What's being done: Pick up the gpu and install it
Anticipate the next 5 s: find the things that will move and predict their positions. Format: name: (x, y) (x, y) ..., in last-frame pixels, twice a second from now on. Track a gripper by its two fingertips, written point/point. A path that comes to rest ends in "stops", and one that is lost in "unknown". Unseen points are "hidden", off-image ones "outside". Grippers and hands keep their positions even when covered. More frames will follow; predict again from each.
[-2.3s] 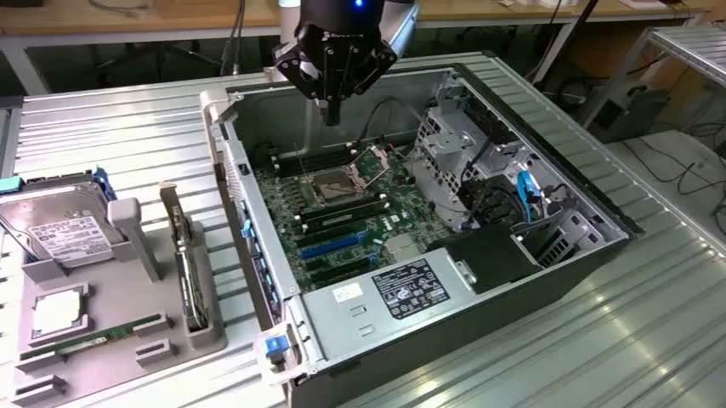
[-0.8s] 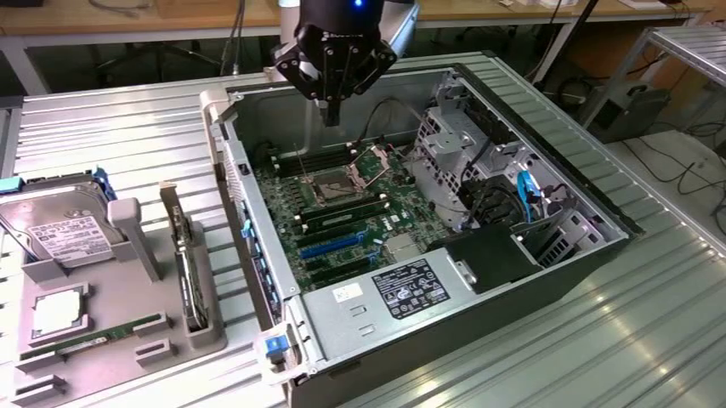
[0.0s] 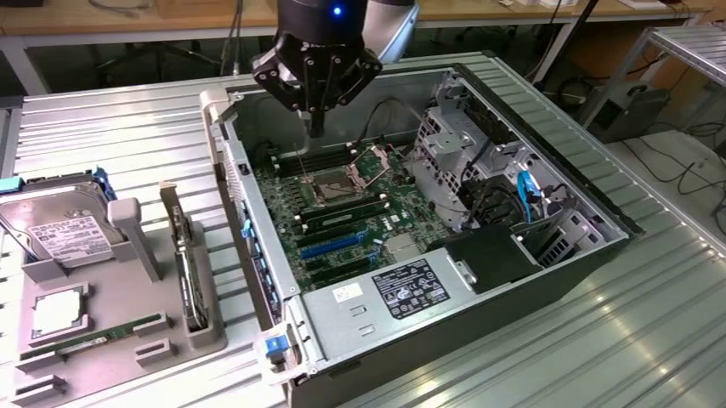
black two-finger gripper: (313, 136)/(320, 135) (294, 147)/(302, 145) (276, 158)/(283, 156) (255, 168)/(263, 166) (227, 177)/(236, 175) (199, 188)/(208, 186) (176, 198)/(185, 196) (169, 202)/(179, 200) (163, 207)/(173, 205) stops

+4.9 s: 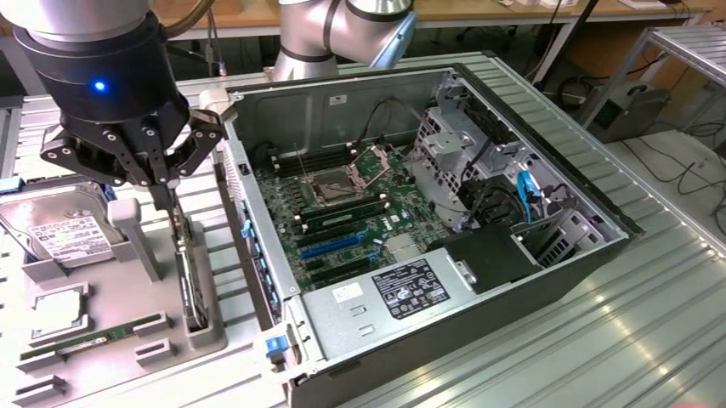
black two-finger gripper: (160, 209)/(170, 206) (151, 211)/(179, 205) (146, 215)/(184, 207) (147, 222)/(184, 214) (149, 229)/(185, 221) (150, 236)/(185, 228) (152, 243)/(186, 235) (155, 249)/(188, 241) (158, 256)/(190, 248) (160, 262)/(192, 254) (162, 267)/(194, 259)

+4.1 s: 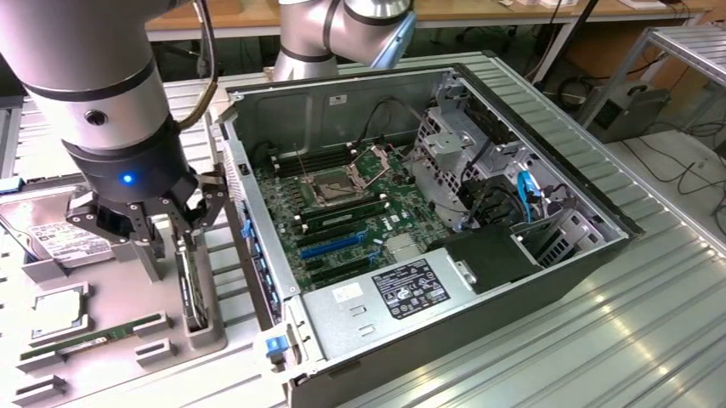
black two-finger gripper: (159, 257)/(191, 249) (161, 263)/(192, 255) (162, 268)/(194, 260) (164, 273)/(196, 265) (165, 276)/(197, 268) (166, 277)/(197, 269) (167, 279)/(198, 271) (168, 280)/(198, 272) (168, 280)/(198, 272) (170, 280)/(197, 272) (174, 279)/(195, 273)

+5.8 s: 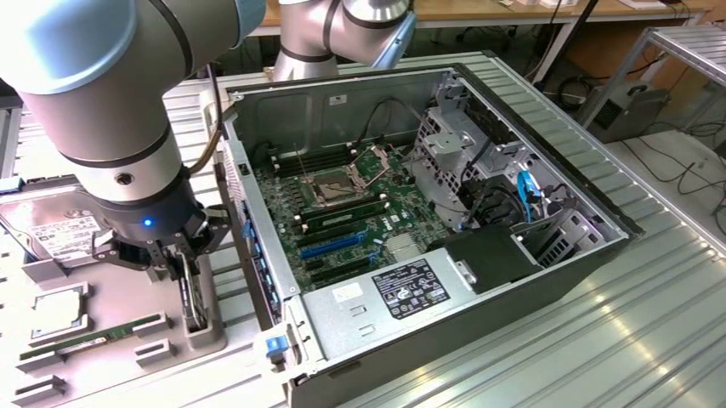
graphics card with black fan: (186, 267) (186, 267) (185, 265) (183, 262) (178, 252) (173, 242) (170, 230) (174, 214) (178, 198) (182, 182) (208, 174)
black two-finger gripper: (176, 279)/(194, 273) (176, 279)/(194, 273) (174, 276)/(193, 270) (171, 271)/(191, 265) (166, 261)/(187, 255) (162, 251)/(182, 245) (158, 239)/(180, 234) (162, 223)/(186, 217) (166, 207)/(191, 201) (169, 190)/(196, 185) (196, 181)/(221, 175)

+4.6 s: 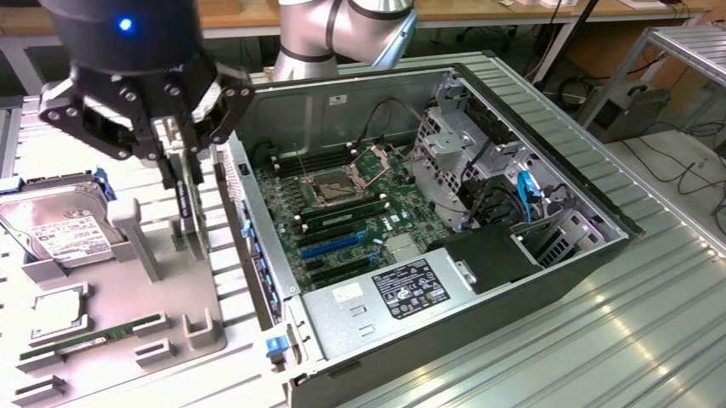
graphics card with black fan: (183, 179) (214, 173) (245, 166) (276, 160) (307, 153) (331, 152) (351, 150) (366, 150) (378, 147) (385, 145) (385, 146)
black two-finger gripper: (170, 187)/(197, 181) (202, 179)/(227, 174) (234, 172)/(258, 166) (265, 164)/(288, 158) (297, 156)/(318, 151) (320, 156)/(340, 151) (340, 155)/(359, 150) (356, 154)/(374, 150) (370, 153)/(386, 147) (378, 152)/(394, 146) (378, 153)/(394, 147)

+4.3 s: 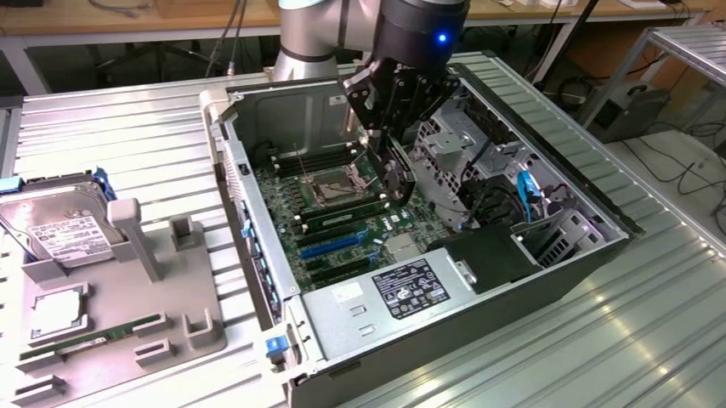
graphics card with black fan: (386, 145) (385, 146) (384, 147) (383, 147) (383, 148) (381, 150) (378, 151) (375, 153) (373, 154) stops

